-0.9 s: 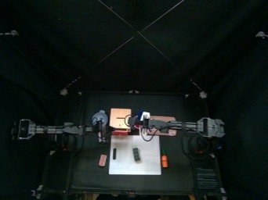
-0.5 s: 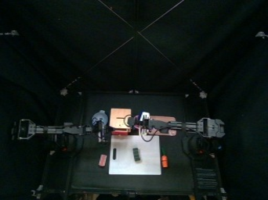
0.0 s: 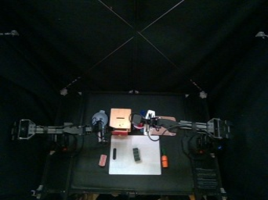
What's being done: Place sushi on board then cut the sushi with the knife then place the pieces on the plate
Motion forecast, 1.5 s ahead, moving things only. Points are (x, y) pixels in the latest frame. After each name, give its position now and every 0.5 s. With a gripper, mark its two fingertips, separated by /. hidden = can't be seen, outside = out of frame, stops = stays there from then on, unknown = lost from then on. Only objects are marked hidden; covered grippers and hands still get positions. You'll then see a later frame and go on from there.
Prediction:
red plastic knife: (139, 126) (139, 130) (140, 134) (140, 135)
left gripper: (114, 128)/(112, 136) (116, 128)/(113, 136) (120, 130)/(121, 140) (128, 132)/(129, 140)
right gripper: (140, 124)/(140, 126) (145, 129)/(145, 131) (148, 133)/(147, 135) (147, 133)/(147, 136)

